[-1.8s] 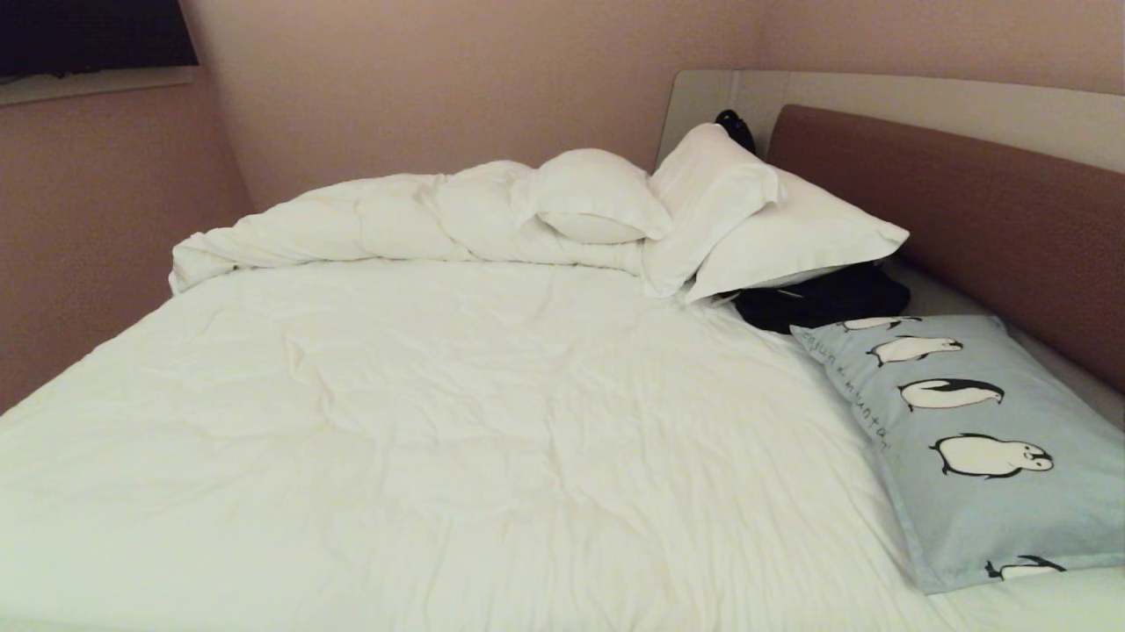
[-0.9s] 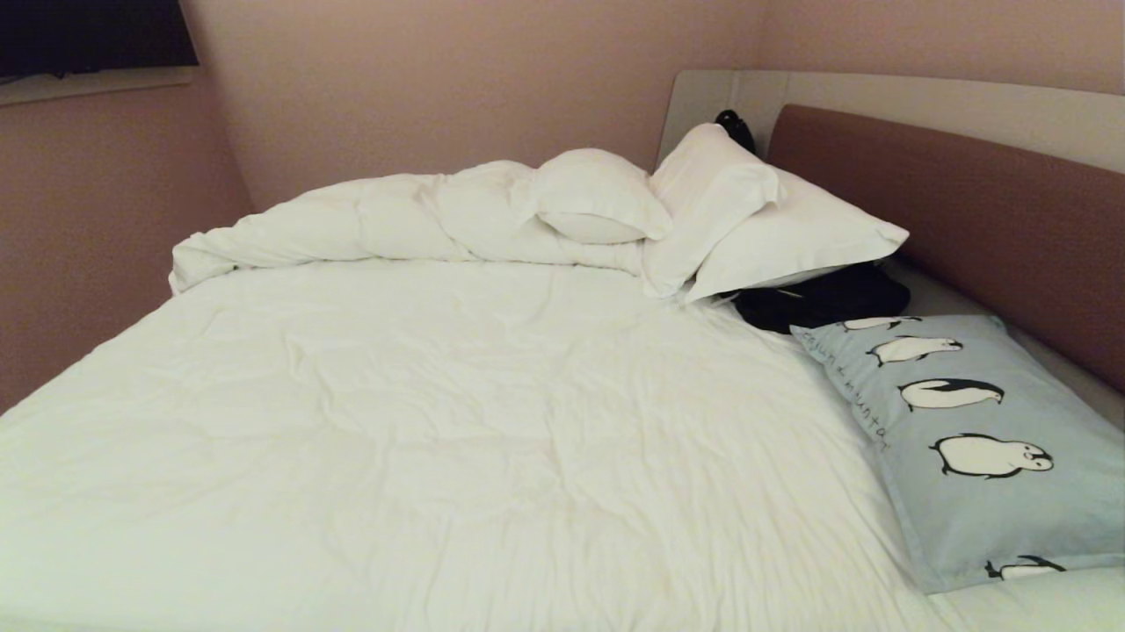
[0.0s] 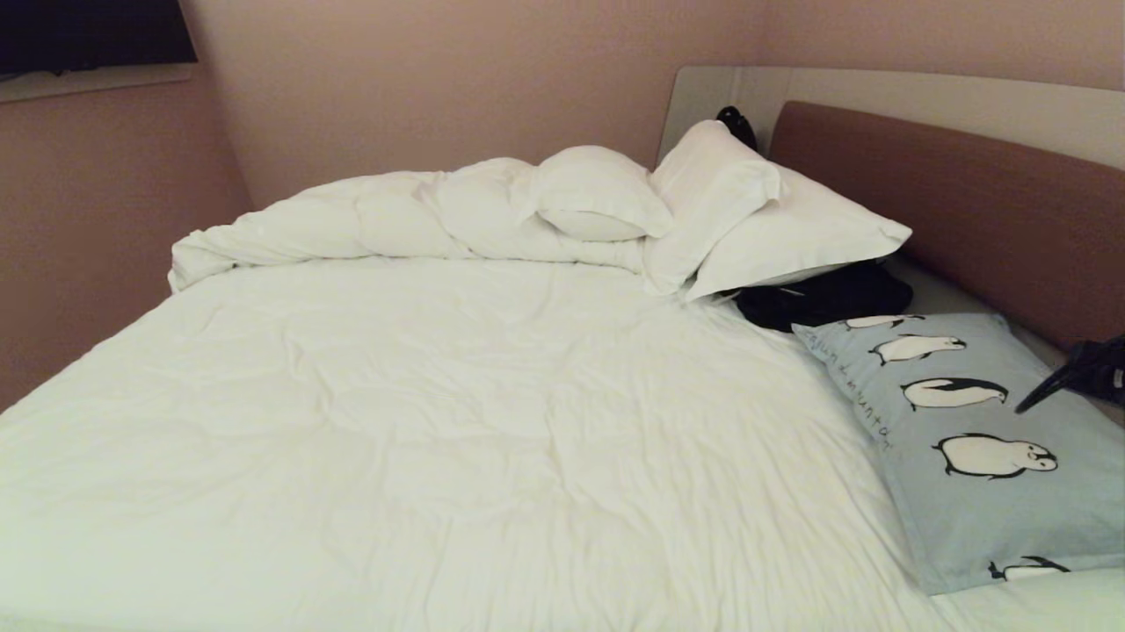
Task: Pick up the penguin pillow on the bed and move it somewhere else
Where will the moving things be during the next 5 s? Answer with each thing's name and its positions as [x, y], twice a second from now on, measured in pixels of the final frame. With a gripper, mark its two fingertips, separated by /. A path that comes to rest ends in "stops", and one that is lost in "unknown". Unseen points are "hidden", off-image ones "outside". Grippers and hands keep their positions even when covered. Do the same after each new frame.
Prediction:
blue penguin pillow: [984, 439] [984, 439] [984, 440] [983, 441] [983, 442] [981, 441] [981, 440] [982, 439] [1005, 429] [1012, 421] [1015, 398]
robot's right gripper: [1070, 378]/[1070, 378] outside [1101, 411]/outside [1033, 406]/[1102, 425] [974, 468]/[1040, 484] [966, 496]/[1015, 510] [975, 494]/[1010, 505] [995, 465]/[1001, 468] [1025, 414]/[1026, 414] [1055, 356]/[1056, 356] [1092, 303]/[1093, 304]

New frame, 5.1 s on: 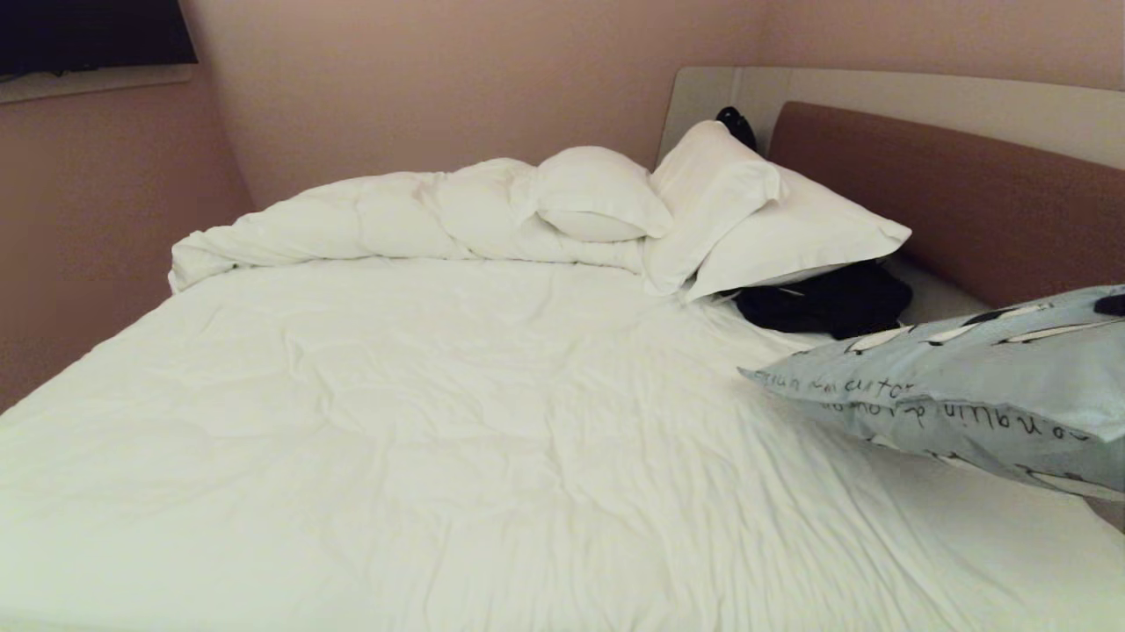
blue penguin pillow: [1016, 393] [1019, 370] [1029, 372] [1019, 374] [1002, 374] [997, 377] [992, 376] [987, 376] [975, 376] [948, 378] [921, 381]
robot's right gripper: [1100, 294]/[1101, 294] outside outside outside [1114, 253]/[1115, 253] [1102, 257]/[1103, 258] [1098, 256]/[1099, 257] [1095, 254]/[1095, 254] [1079, 253]/[1080, 254] [1048, 256]/[1048, 256] [974, 256]/[975, 256]

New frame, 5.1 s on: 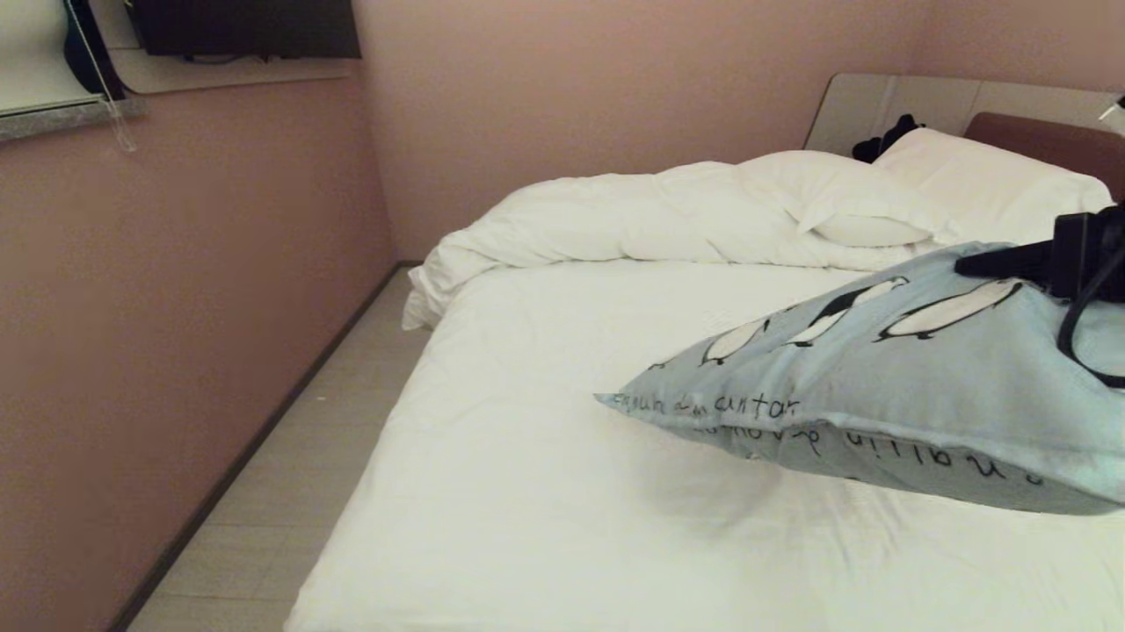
blue penguin pillow: [918, 381] [858, 343] [805, 324] [753, 314] [740, 284] [711, 360] [682, 435] [686, 440] stops
robot's right gripper: [961, 254]/[962, 254] [848, 240]/[849, 240] [779, 242]/[780, 242] [739, 239]/[740, 240] [729, 209]/[730, 210] [704, 341]/[705, 341] [692, 428]/[693, 428] [685, 426]/[699, 425] [678, 372]/[728, 369] [761, 245]/[820, 249] [918, 172]/[918, 172]

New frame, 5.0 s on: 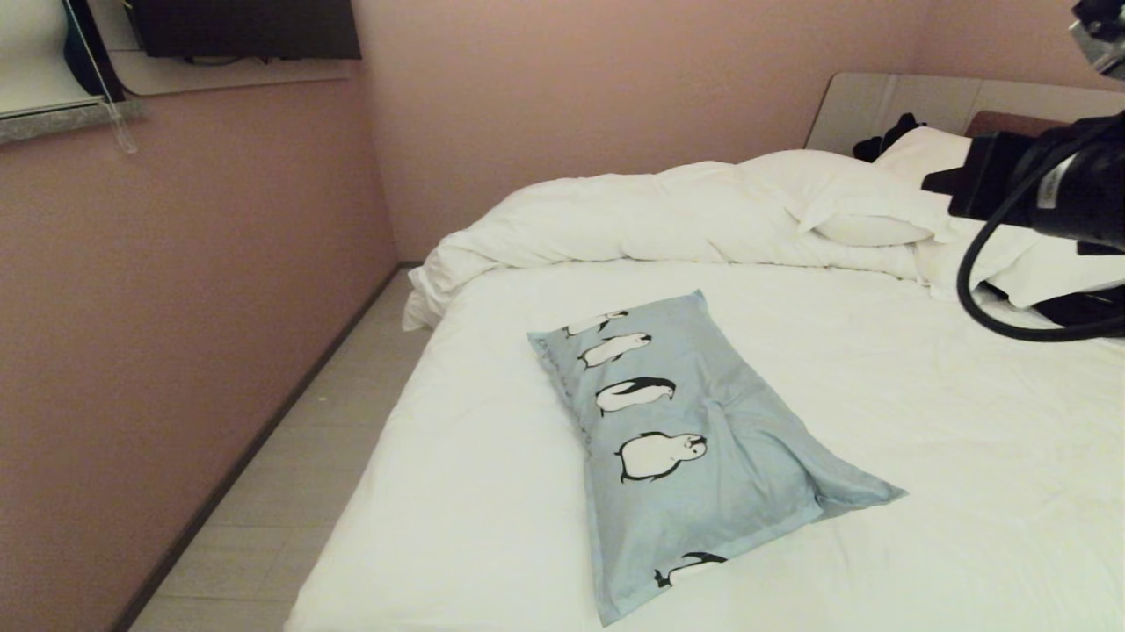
robot's right gripper: [918, 172]/[918, 172] [1123, 145]/[1123, 145] outside outside outside outside outside outside outside outside outside

